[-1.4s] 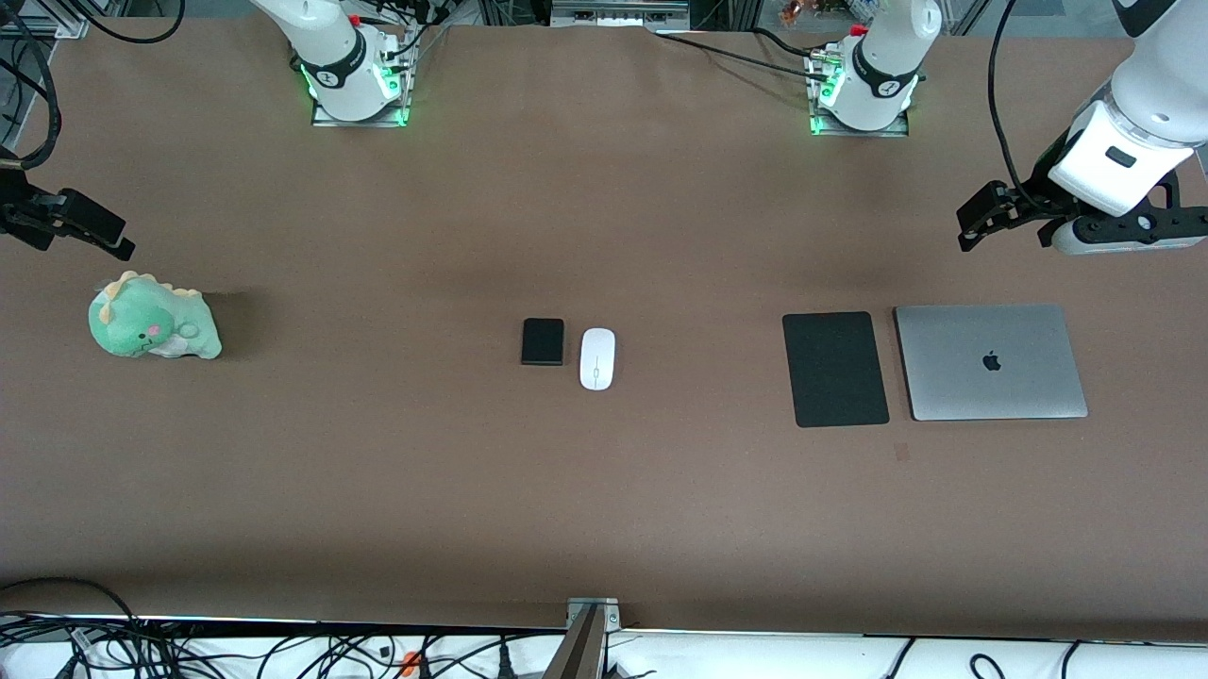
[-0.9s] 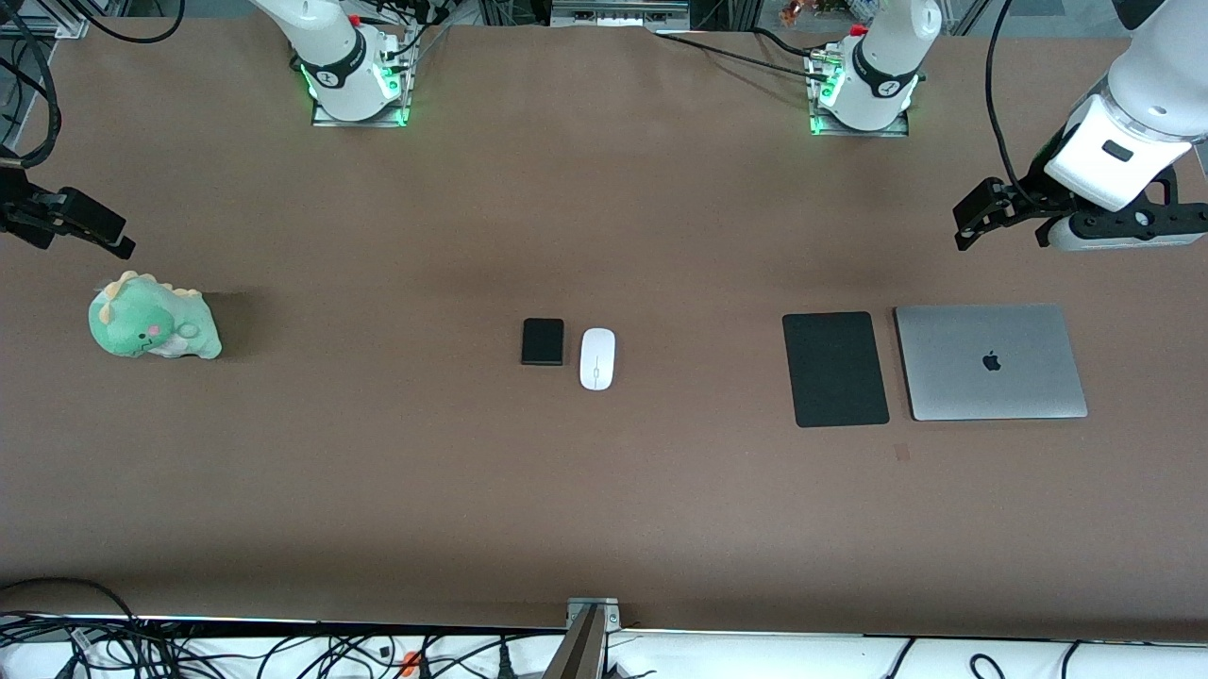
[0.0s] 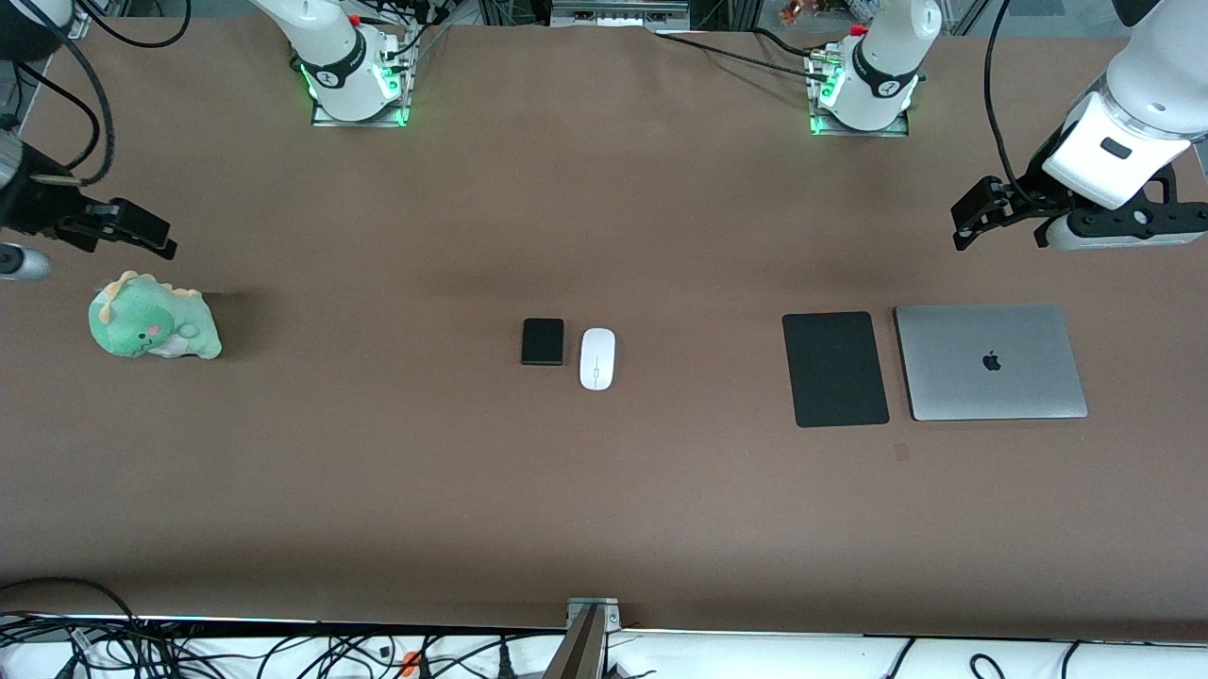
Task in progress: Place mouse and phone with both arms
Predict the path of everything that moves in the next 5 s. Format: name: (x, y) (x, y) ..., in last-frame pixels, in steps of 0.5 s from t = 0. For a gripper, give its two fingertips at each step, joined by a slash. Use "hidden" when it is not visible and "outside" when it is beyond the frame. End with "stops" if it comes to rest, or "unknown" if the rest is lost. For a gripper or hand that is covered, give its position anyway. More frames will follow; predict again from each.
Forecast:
small black phone: (542, 341) (542, 341) (542, 341) (542, 341) (542, 341) (542, 341) (542, 341) (542, 341) (511, 351) (469, 364) (426, 377)
robot's left gripper: (958, 243)/(1033, 240) (944, 243)/(1019, 241) (946, 244)/(1021, 243) (942, 252)/(1016, 251) (925, 267)/(996, 266) (905, 284)/(973, 284) (904, 273)/(974, 275) (903, 282)/(973, 284) (905, 277)/(975, 290) (900, 272)/(967, 292) (850, 285)/(910, 304)
robot's right gripper: (98, 245)/(170, 252) (157, 264)/(224, 273) (221, 280)/(280, 291) (322, 303)/(378, 317) (430, 323)/(482, 336) (488, 330)/(538, 336) (508, 342)/(557, 344) (517, 347)/(564, 347) (521, 350)/(562, 349) (499, 353)/(539, 349) (402, 381)/(444, 372)

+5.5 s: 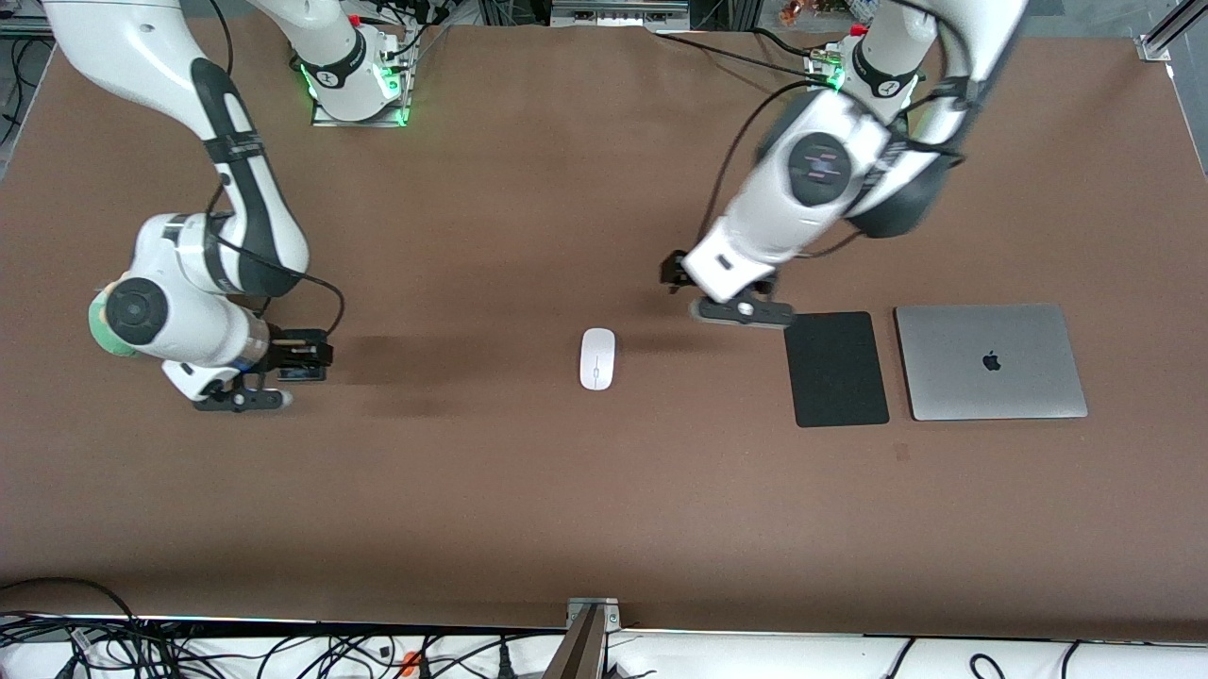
white computer mouse: (597, 358) (597, 358) (597, 358) (597, 358) (599, 362) (624, 382) (727, 426) (820, 381) (846, 368) stops
robot's left gripper: (674, 288)/(730, 293) (591, 301)/(642, 300) (581, 329)/(630, 327) (573, 340)/(622, 338) (575, 347)/(620, 347) (601, 375)/(633, 376) (712, 414)/(746, 417) (812, 359)/(846, 364) (830, 357)/(862, 359) (827, 365)/(877, 369) (870, 368)/(928, 369)
robot's right gripper: (282, 362)/(324, 361) (265, 350)/(305, 351) (260, 351)/(299, 351) (262, 354)/(306, 355) (252, 357)/(300, 357) (215, 343)/(267, 341) (143, 275)/(203, 272) (60, 208)/(133, 208) (50, 203)/(125, 204) stops

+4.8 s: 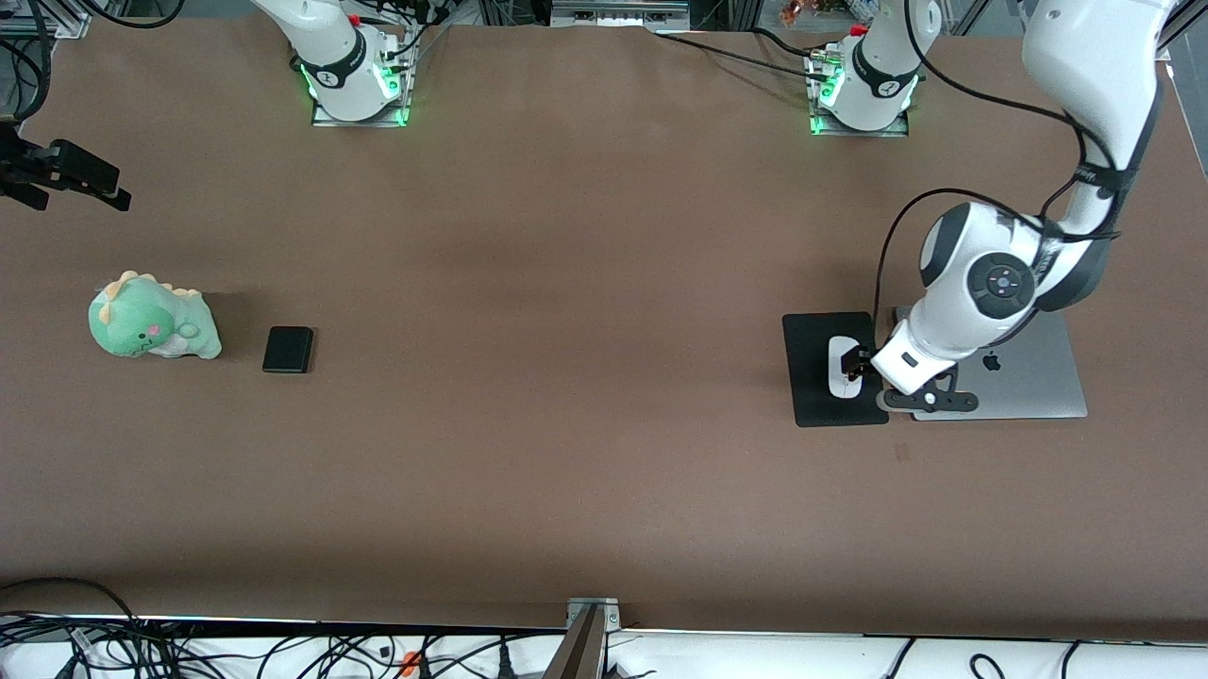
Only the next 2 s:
robot's left gripper: (852, 375)/(907, 377) (893, 336)/(957, 334) (932, 278)/(1005, 275) (956, 239)/(1034, 237) (975, 225)/(1053, 225)

